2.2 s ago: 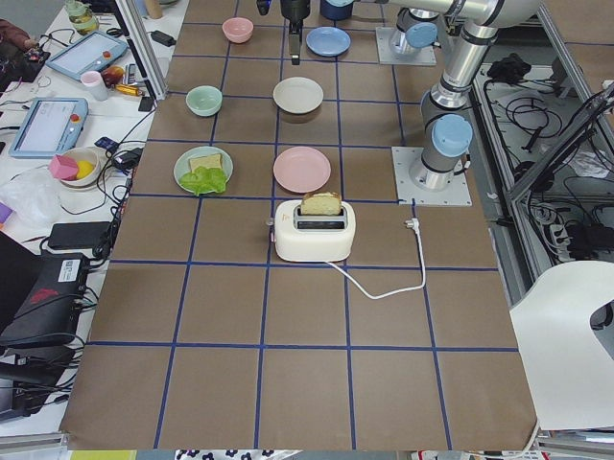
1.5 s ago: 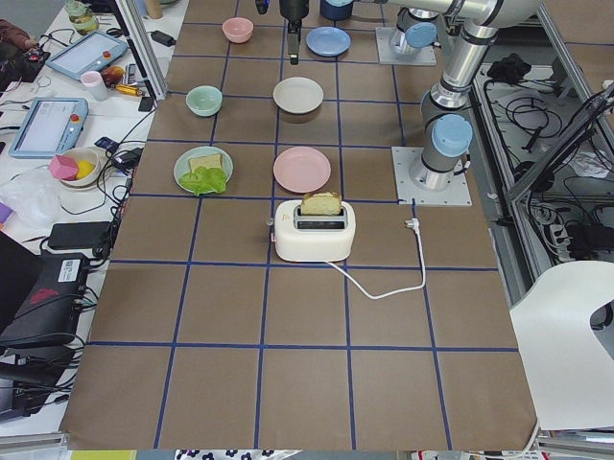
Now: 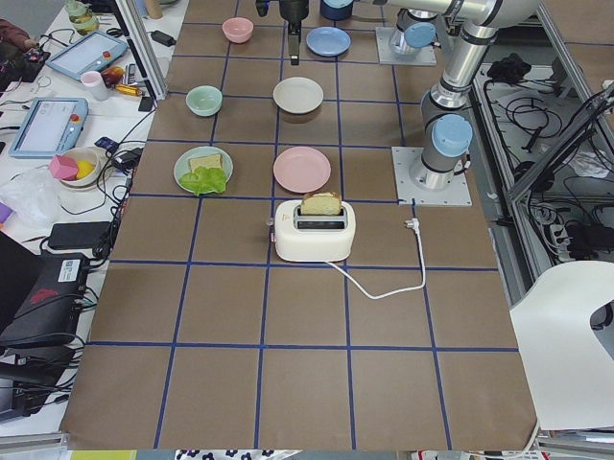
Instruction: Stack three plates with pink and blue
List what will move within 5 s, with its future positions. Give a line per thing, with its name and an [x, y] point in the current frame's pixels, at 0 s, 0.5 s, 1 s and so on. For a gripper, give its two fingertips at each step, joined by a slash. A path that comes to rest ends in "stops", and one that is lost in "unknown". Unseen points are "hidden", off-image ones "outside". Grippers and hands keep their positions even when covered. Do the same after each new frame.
robot's left gripper: [295, 66]/[296, 48] [299, 74]/[300, 55] [295, 98]/[296, 80] [297, 118]/[296, 103] [298, 132]/[296, 119] [297, 143]/[294, 132] [298, 150]/[294, 142] [294, 154]/[291, 146] [294, 157]/[291, 150] [290, 154]/[289, 153] [286, 148]/[286, 147]

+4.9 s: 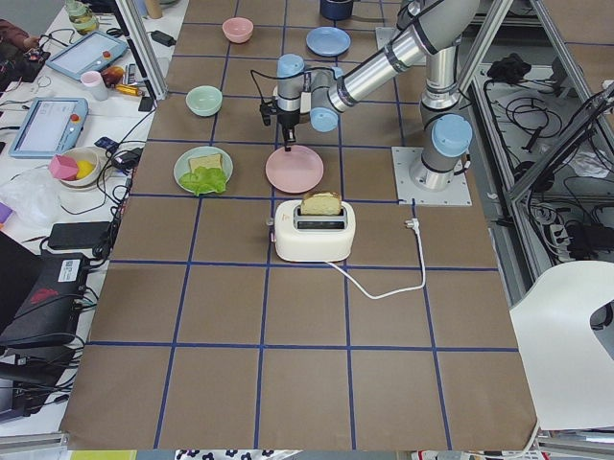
pink plate: [295, 169] [286, 145] [278, 121] [278, 101] [285, 87] [289, 82] [292, 86] [295, 90] [298, 94] stops
robot's left gripper: [288, 151]/[288, 150] [279, 136]/[279, 135] [277, 107]/[277, 106] [285, 82]/[285, 81] [296, 72]/[297, 71] [299, 69]/[300, 68] [302, 71]/[302, 71] [305, 76]/[305, 76] [305, 77]/[307, 75] [303, 72]/[309, 63] [298, 63]/[303, 52]
robot's right gripper: outside outside outside outside outside outside outside outside outside [311, 16]/[308, 6] [323, 31]/[320, 21]

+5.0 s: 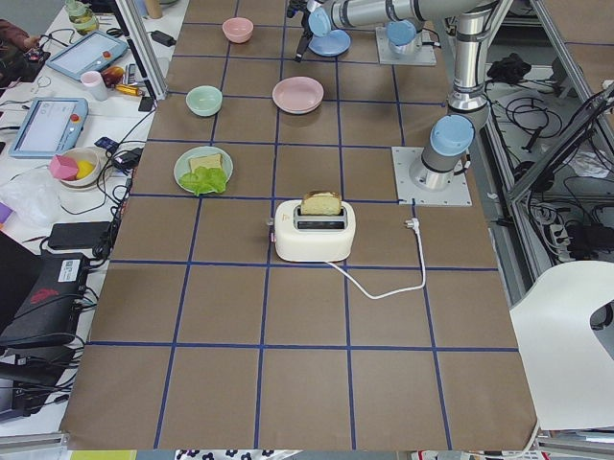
blue plate: [328, 41] [328, 41] [328, 41] [324, 42] [314, 42] [305, 41] [306, 56] [308, 72] [304, 82] [299, 91] [298, 92]
robot's left gripper: [298, 63]/[303, 53] [280, 64]/[286, 54] [273, 71]/[278, 62] [273, 78]/[278, 67] [278, 82]/[281, 68] [290, 77]/[292, 59] [301, 64]/[303, 45] [305, 62]/[307, 43] [305, 66]/[306, 47] stops
robot's right gripper: [323, 31]/[319, 20] [326, 36]/[322, 27] [325, 35]/[324, 33] [321, 33]/[320, 31] [311, 28]/[311, 28] [305, 28]/[305, 28] [304, 38]/[304, 38] [308, 57]/[308, 56] [304, 71]/[304, 70] [303, 73]/[302, 68] [292, 52]/[291, 42]

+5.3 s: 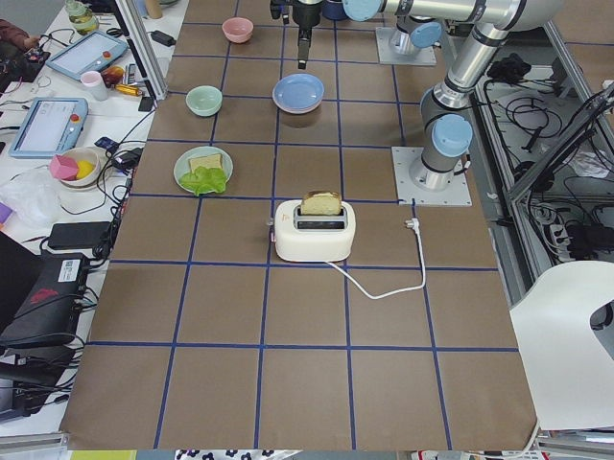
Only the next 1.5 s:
robot's right gripper: [287, 27]/[285, 15] outside outside outside

